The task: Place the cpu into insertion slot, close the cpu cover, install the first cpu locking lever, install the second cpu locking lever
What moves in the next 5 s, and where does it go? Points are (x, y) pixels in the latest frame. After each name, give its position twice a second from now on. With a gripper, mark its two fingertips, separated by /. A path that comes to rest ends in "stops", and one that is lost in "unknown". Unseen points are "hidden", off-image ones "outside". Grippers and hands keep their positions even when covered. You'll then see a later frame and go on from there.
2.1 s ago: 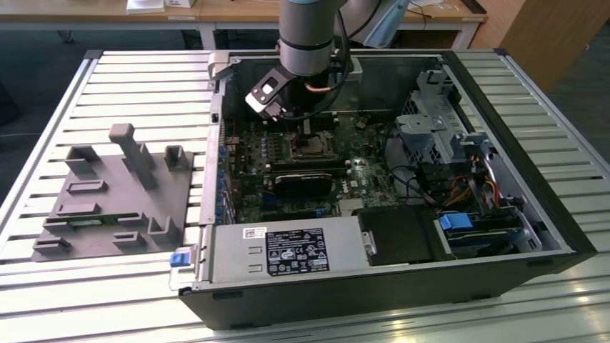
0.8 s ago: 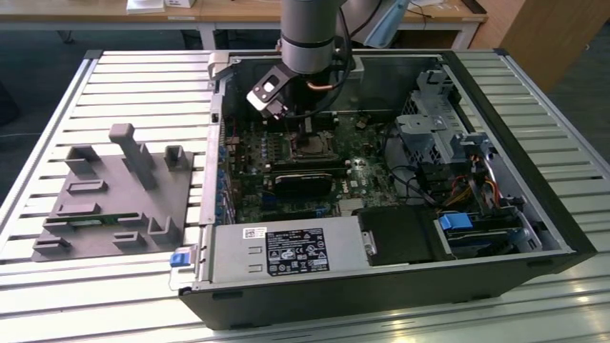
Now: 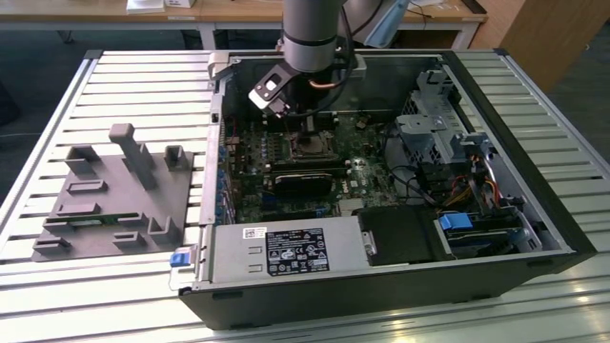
gripper: (304, 147)/(304, 147) (306, 147)/(306, 147) (308, 147)/(308, 147) (309, 147)/(309, 147) (309, 147)/(309, 146) (309, 145)/(309, 145) (309, 142)/(309, 142) (310, 138)/(310, 137) (310, 131)/(310, 130) (311, 125)/(311, 125) (311, 125)/(311, 125)

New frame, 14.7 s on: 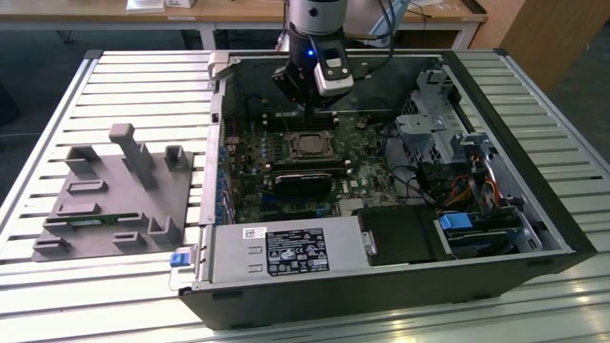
gripper: (309, 126)/(308, 126) (309, 126)/(308, 126) (308, 126)/(308, 126) (308, 127)/(308, 127) (308, 127)/(307, 127) (307, 127)/(307, 127) (300, 127)/(300, 127) (298, 127)/(297, 127) stops

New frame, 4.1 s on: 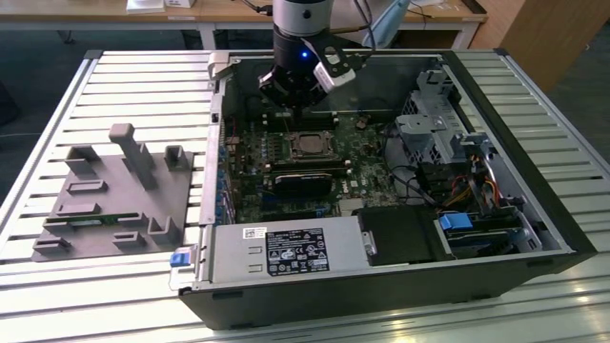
gripper: (297, 127)/(296, 127) (296, 127)/(295, 127) (295, 127)/(295, 127) (294, 127)/(293, 128) (293, 128)/(292, 128) (291, 128)/(291, 128) (289, 128)/(289, 128) (288, 128)/(287, 128) (284, 128)/(284, 128) (280, 128)/(280, 128) (278, 127)/(277, 127)

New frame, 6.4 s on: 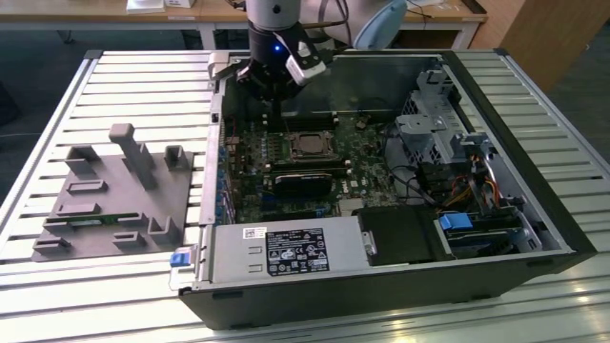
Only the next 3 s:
metal CPU locking lever: (287, 126) (289, 124) (295, 124) (304, 126) stops
gripper: (276, 120)/(276, 120) (282, 120)/(282, 120) (292, 120)/(291, 120) (300, 121)/(299, 121) (299, 120)/(299, 120) (302, 121)/(301, 121) (304, 122)/(304, 122)

